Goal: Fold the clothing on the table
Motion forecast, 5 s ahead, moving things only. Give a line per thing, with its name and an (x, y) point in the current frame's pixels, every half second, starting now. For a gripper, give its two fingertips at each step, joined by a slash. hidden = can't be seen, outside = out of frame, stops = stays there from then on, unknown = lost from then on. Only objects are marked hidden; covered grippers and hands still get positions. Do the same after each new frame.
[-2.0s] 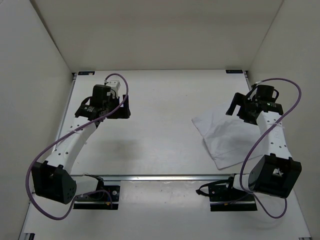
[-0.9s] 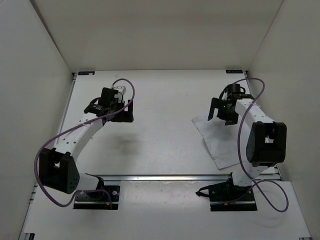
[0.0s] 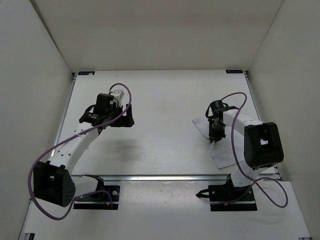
white cloth: (231, 136) (190, 112) (181, 132) (173, 152) (172, 149) (170, 150) (171, 150) (171, 151) (170, 150) (171, 137) (170, 134)
robot's left gripper: (118, 122)/(133, 122) (118, 119)/(134, 119) (117, 111)/(133, 111) (129, 120)/(143, 121) (134, 140)/(147, 138) (130, 140)/(143, 137) (131, 142)/(142, 139) (135, 143)/(143, 141) (140, 142)/(140, 142) (138, 110)/(142, 108) (135, 110)/(148, 107)
robot's right gripper: (212, 142)/(213, 142) (175, 93)/(176, 93) (194, 107)/(195, 107) (185, 129)/(186, 130) (187, 129)/(189, 130) (187, 133)/(191, 134) (192, 129)/(204, 133) (185, 148)/(195, 151) (188, 151)/(189, 152) (186, 102)/(188, 103) (193, 106)/(205, 109)

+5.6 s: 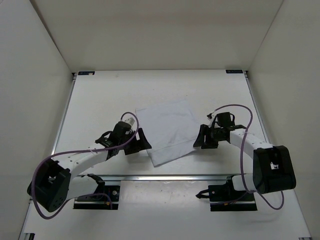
white cloth: (168, 131) (163, 130) (161, 129) (160, 128) (159, 127) (162, 122) (162, 124) (161, 125) (163, 114) (167, 94) (171, 92)
robot's left gripper: (139, 151)/(151, 147) (144, 157)/(154, 153) (138, 152)/(139, 152) (137, 151)/(137, 151) (136, 150)/(136, 150) (136, 138)/(136, 138) (136, 144)/(136, 144) (129, 152)/(139, 149) (139, 152)/(139, 152) (141, 92)/(141, 92) (142, 105)/(142, 105)
robot's right gripper: (194, 146)/(201, 147) (184, 148)/(184, 148) (184, 139)/(195, 143) (183, 138)/(193, 141) (184, 137)/(185, 137) (187, 124)/(191, 127) (184, 144)/(194, 148) (184, 145)/(187, 146) (186, 146)/(187, 146) (195, 77)/(196, 77) (203, 110)/(204, 110)

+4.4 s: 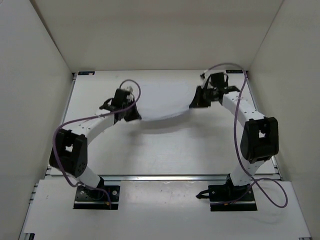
white cloth: (165, 101) (171, 82) (170, 123) (171, 122) (174, 83) (171, 109) (171, 116) stops
robot's left gripper: (140, 117)/(140, 117) (140, 77)/(140, 77) (138, 144)/(138, 144) (143, 125)/(143, 125) (147, 65)/(147, 65) (142, 129)/(142, 129) (142, 118)/(142, 118) (140, 109)/(153, 108) (146, 119)/(147, 119) (140, 123)/(142, 123) (137, 121)/(142, 121)
robot's right gripper: (190, 107)/(192, 107) (205, 80)/(207, 79) (197, 149)/(198, 149) (196, 126)/(197, 126) (207, 61)/(208, 61) (202, 134)/(203, 134) (197, 126)/(198, 126) (190, 104)/(200, 107) (192, 124)/(200, 126) (193, 125)/(195, 125) (194, 123)/(201, 125)

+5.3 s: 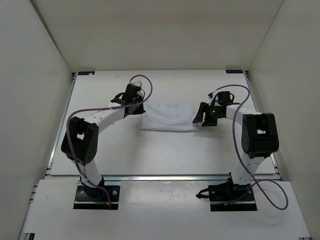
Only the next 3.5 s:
white cloth: (170, 118) (169, 118) (175, 114) (177, 115) stops
robot's left gripper: (142, 111)/(143, 111) (141, 117)/(141, 117) (145, 119)/(145, 119) (167, 122)/(167, 122) (165, 123)/(165, 123) (152, 116)/(157, 115) (178, 123)/(178, 123) (167, 126)/(167, 126)
robot's right gripper: (193, 122)/(202, 125) (192, 123)/(193, 123) (193, 115)/(194, 115) (172, 107)/(173, 107) (167, 124)/(174, 123) (188, 101)/(189, 101) (180, 115)/(181, 115) (182, 110)/(184, 110)

